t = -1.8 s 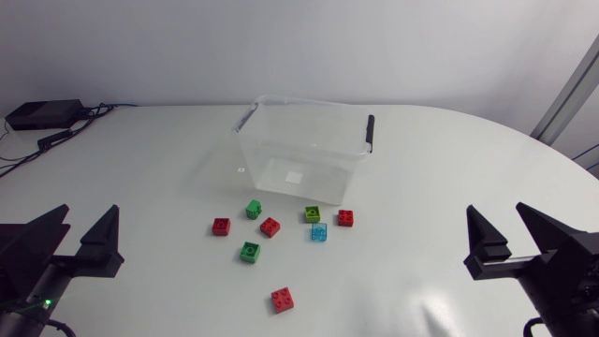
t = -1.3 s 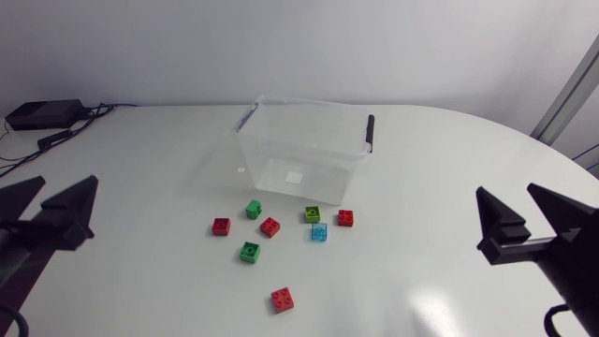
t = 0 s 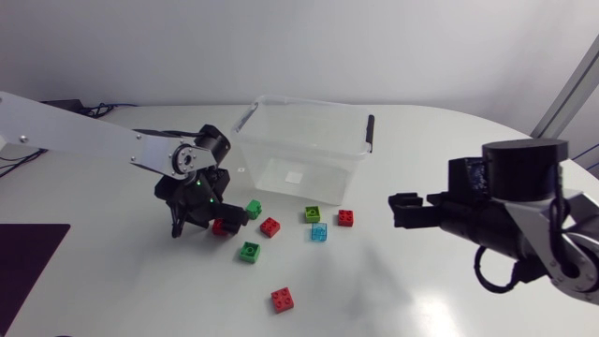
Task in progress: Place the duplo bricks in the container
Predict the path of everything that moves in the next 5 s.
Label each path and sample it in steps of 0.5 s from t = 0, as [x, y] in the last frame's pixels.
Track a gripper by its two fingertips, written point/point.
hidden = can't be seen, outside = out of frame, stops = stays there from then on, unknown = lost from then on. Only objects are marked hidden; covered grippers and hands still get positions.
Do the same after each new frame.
red duplo brick: [221, 227] [201, 196] [208, 137] [250, 135] [286, 161] [296, 164] stops
red duplo brick: [345, 218] hidden hidden hidden hidden hidden [334, 134] [331, 168] [331, 168] hidden hidden
green duplo brick: [250, 252] [250, 252] [250, 252] [250, 252] [250, 252] [250, 252] [250, 252] hidden hidden [175, 90] hidden
robot's left gripper: [206, 231]/[235, 239] [201, 218]/[214, 220] [195, 126]/[209, 127] [258, 106]/[270, 108] [249, 114]/[281, 121] [212, 189]/[248, 201] [228, 241]/[258, 259] [242, 255]/[255, 262] [202, 180]/[214, 183] [170, 108]/[184, 110] [208, 59]/[222, 60]
robot's right gripper: [387, 200]/[428, 199] [345, 213]/[381, 212] [329, 219]/[357, 218] [348, 224]/[360, 224] [369, 156]/[384, 157] [340, 115]/[354, 116] [323, 121]/[353, 122] [309, 198]/[352, 186] [284, 284]/[324, 264] [259, 300]/[300, 280] [269, 306]/[305, 287]

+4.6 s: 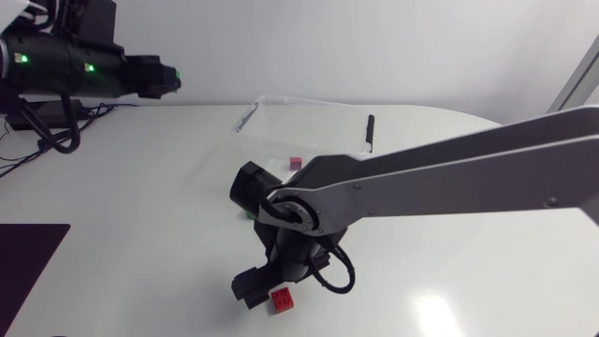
green duplo brick: [172, 79] hidden hidden hidden hidden hidden [283, 173] stops
red duplo brick: [282, 300] [282, 300] [282, 300] [282, 300] [282, 301] [287, 249] [341, 125] [327, 150] [314, 175] [305, 183] hidden
green duplo brick: [254, 209] hidden hidden hidden hidden [254, 209] [254, 209] hidden hidden hidden [224, 147]
robot's left gripper: [167, 91]/[182, 92] [225, 73]/[238, 74] [243, 85]/[255, 87] [243, 86]/[255, 88] [243, 86]/[255, 88] [259, 104]/[273, 107] [214, 111]/[243, 114] [210, 188]/[239, 198] [238, 212]/[260, 222] [251, 212]/[260, 216] [221, 154]/[230, 158]
robot's right gripper: [257, 302]/[298, 281] [271, 305]/[305, 287] [269, 309]/[302, 290] [264, 315]/[302, 295] [274, 312]/[294, 301] [279, 262]/[296, 255] [332, 136]/[350, 137] [322, 124]/[336, 126] [308, 128]/[351, 129] [306, 236]/[350, 225] [305, 259]/[342, 247]

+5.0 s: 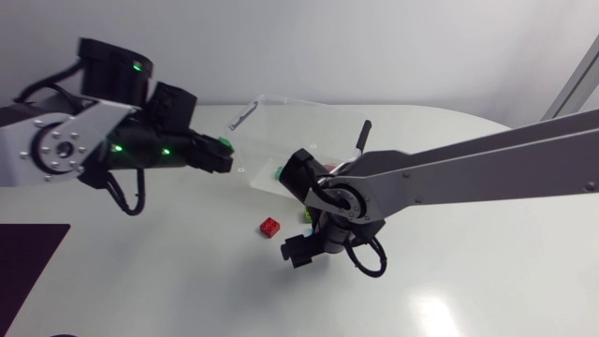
green duplo brick: [283, 173] [283, 173] [283, 173] [283, 173] [287, 186] stops
green duplo brick: [224, 147] [224, 87] [238, 80] [268, 121] [267, 155] [265, 162] stops
translucent blue duplo brick: [319, 232] [319, 234] [323, 235] [336, 224] hidden [328, 127] [305, 152] [287, 171] stops
red duplo brick: [270, 227] [270, 227] [270, 227] [270, 227] [270, 227] [270, 227] [270, 227] [269, 228] [246, 204] [214, 174] [208, 169]
robot's left gripper: [221, 154]/[230, 158] [224, 96]/[233, 98] [238, 88]/[247, 90] [264, 92]/[276, 95] [236, 94]/[268, 102] [234, 182]/[259, 201] [255, 221]/[274, 241] [266, 230]/[275, 240] [244, 208]/[252, 217] [211, 180]/[221, 188] [205, 175]/[214, 182]
robot's right gripper: [305, 259]/[342, 247] [306, 243]/[340, 235] [316, 240]/[333, 237] [328, 238]/[342, 235] [340, 164]/[357, 163] [324, 129]/[339, 129] [312, 133]/[346, 132] [314, 198]/[360, 192] [302, 229]/[344, 222] [299, 244]/[336, 236] [294, 227]/[330, 221]

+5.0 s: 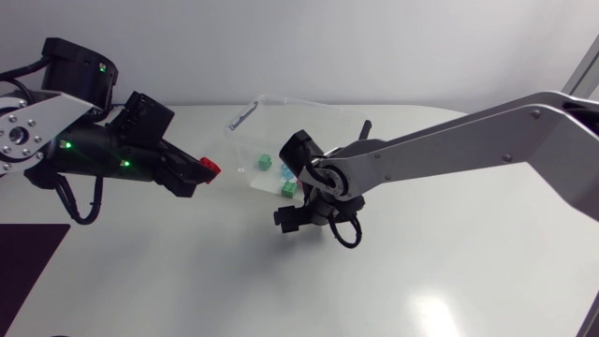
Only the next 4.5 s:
translucent blue duplo brick: [287, 171] [288, 171] [289, 171] [289, 170] [316, 166] stops
red duplo brick: [208, 169] [205, 168] [233, 144] [262, 119] [266, 172] stops
lime green duplo brick: hidden [313, 215] [324, 171] [334, 126] [325, 95] [317, 169] [328, 184] stops
robot's left gripper: [205, 175]/[214, 182] [203, 173]/[212, 181] [193, 167]/[203, 174] [254, 73]/[266, 76] [253, 102]/[282, 110] [151, 38]/[201, 48] [44, 73]/[110, 81] outside/[57, 116] [12, 158]/[82, 164] [64, 199]/[120, 203]
robot's right gripper: [294, 227]/[330, 221] [297, 218]/[327, 213] [305, 221]/[318, 218] [322, 139]/[339, 138] [319, 95]/[334, 96] [308, 111]/[344, 110] [461, 58]/[526, 64] [571, 115]/outside [541, 161]/outside [485, 197]/[543, 198]

